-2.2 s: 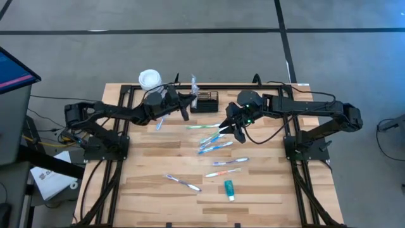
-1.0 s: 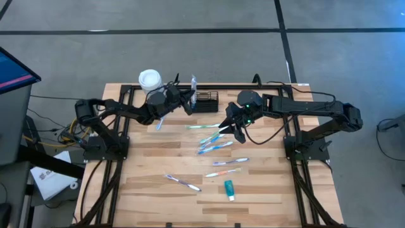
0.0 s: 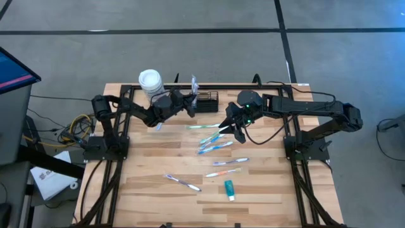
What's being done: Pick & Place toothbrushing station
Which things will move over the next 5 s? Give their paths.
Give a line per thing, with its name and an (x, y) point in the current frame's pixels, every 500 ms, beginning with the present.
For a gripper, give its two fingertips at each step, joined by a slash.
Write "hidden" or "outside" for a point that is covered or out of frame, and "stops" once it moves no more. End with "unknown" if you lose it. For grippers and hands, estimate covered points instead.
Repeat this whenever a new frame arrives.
robot's left gripper: (195, 94)/(196, 95) (195, 94)/(196, 95) (195, 94)/(196, 95) (194, 94)/(197, 96) (193, 92)/(196, 95) (187, 98)/(190, 101) (185, 111)/(187, 115) (175, 119)/(178, 123) (166, 122)/(169, 125) (161, 121)/(164, 123) (159, 122)/(162, 124)

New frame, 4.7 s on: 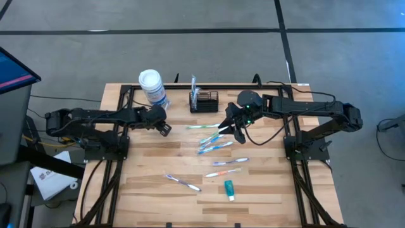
blue and white toothbrush: (163, 117) (163, 117) (163, 117) (165, 115) (168, 113) (169, 114) (172, 116) (178, 121) (184, 124) (186, 125) (187, 125)
robot's left gripper: (161, 120)/(164, 123) (158, 120)/(162, 123) (156, 122)/(162, 126) (155, 122)/(160, 126) (161, 122)/(165, 125) (162, 123)/(165, 125) (164, 125)/(165, 126) (169, 129)/(170, 130) (172, 135)/(172, 135) stops
robot's right gripper: (219, 133)/(218, 128) (219, 134)/(218, 129) (219, 134)/(218, 129) (219, 135)/(218, 130) (218, 135)/(217, 130) (218, 135)/(217, 130) (218, 135)/(217, 130) (218, 135)/(217, 130) (215, 139)/(214, 133) (204, 140)/(203, 134) (192, 139)/(192, 134)

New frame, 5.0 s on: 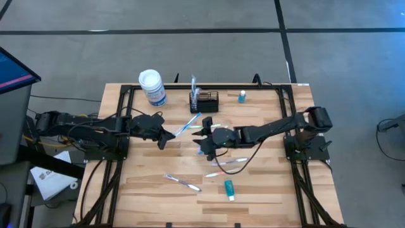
blue and white toothbrush: (187, 125) (187, 125) (187, 125) (187, 126) (187, 126) (188, 127) (191, 123) (199, 114) (203, 99) (205, 89) (210, 84)
robot's left gripper: (175, 136)/(175, 136) (175, 136)/(175, 137) (175, 137)/(175, 137) (175, 137)/(175, 137) (175, 136)/(175, 138) (175, 134)/(176, 136) (173, 129)/(174, 131) stops
robot's right gripper: (192, 139)/(192, 134) (185, 136)/(183, 130) (182, 133)/(180, 128) (181, 130)/(181, 129) (181, 130)/(181, 130) (182, 131)/(182, 130) (185, 127)/(185, 126) (195, 113)/(195, 112) (199, 94)/(200, 94) (202, 81)/(202, 81) (209, 79)/(209, 79)

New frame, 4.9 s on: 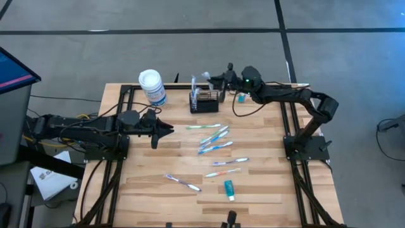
blue and white toothbrush: (209, 84) (213, 85) (216, 85) (215, 87) (214, 88) (214, 90) (213, 94) stops
robot's right gripper: (208, 79)/(208, 78) (212, 80)/(212, 79) (213, 80)/(214, 80) (211, 83)/(211, 83) (211, 83)/(211, 83) (211, 84)/(211, 83) (210, 88)/(211, 85) (210, 90)/(213, 83) (216, 94)/(218, 88) (217, 112)/(218, 105) (219, 133)/(220, 125)

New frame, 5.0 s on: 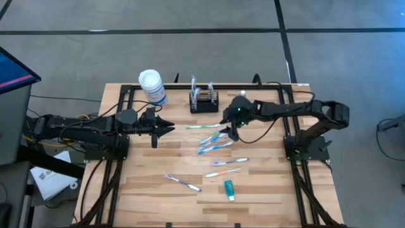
bright blue toothbrush: (215, 148) (215, 148) (215, 148) (215, 148) (215, 147) (212, 144) (204, 139) (199, 138) (195, 143) (190, 149) (188, 151)
robot's left gripper: (174, 125)/(175, 128) (174, 125)/(175, 128) (174, 125)/(175, 128) (174, 125)/(175, 128) (174, 125)/(175, 128) (174, 127)/(175, 130) (180, 127)/(180, 130) (187, 130)/(187, 132) (190, 136)/(190, 137) (194, 142)/(194, 143) (195, 142)/(195, 143)
robot's right gripper: (219, 133)/(220, 125) (223, 140)/(224, 132) (226, 144)/(226, 135) (223, 148)/(223, 140) (223, 146)/(223, 145) (221, 143)/(221, 143) (213, 136)/(213, 136) (211, 134)/(211, 134) (205, 141)/(205, 141) (203, 143)/(203, 143) (201, 145)/(201, 145)

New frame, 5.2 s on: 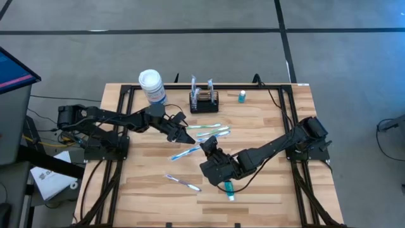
bright blue toothbrush: (187, 152) (186, 153) (185, 154) (184, 155) (184, 155) (184, 155) (184, 155) (185, 155) (187, 153) (192, 144) (199, 129)
robot's left gripper: (195, 143)/(195, 143) (194, 145)/(194, 145) (195, 146)/(195, 146) (195, 149)/(194, 149) (195, 150)/(194, 150) (194, 153)/(193, 153) (194, 154)/(193, 154) (194, 154)/(194, 154) (195, 151)/(195, 151) (198, 145)/(198, 146) (202, 130)/(202, 130)
robot's right gripper: (201, 145)/(201, 145) (200, 145)/(200, 145) (200, 146)/(200, 146) (200, 146)/(200, 146) (200, 146)/(200, 146) (199, 146)/(199, 146) (199, 146)/(199, 146) (200, 150)/(199, 149) (200, 153)/(198, 149) (200, 154)/(199, 149) (211, 151)/(211, 145)

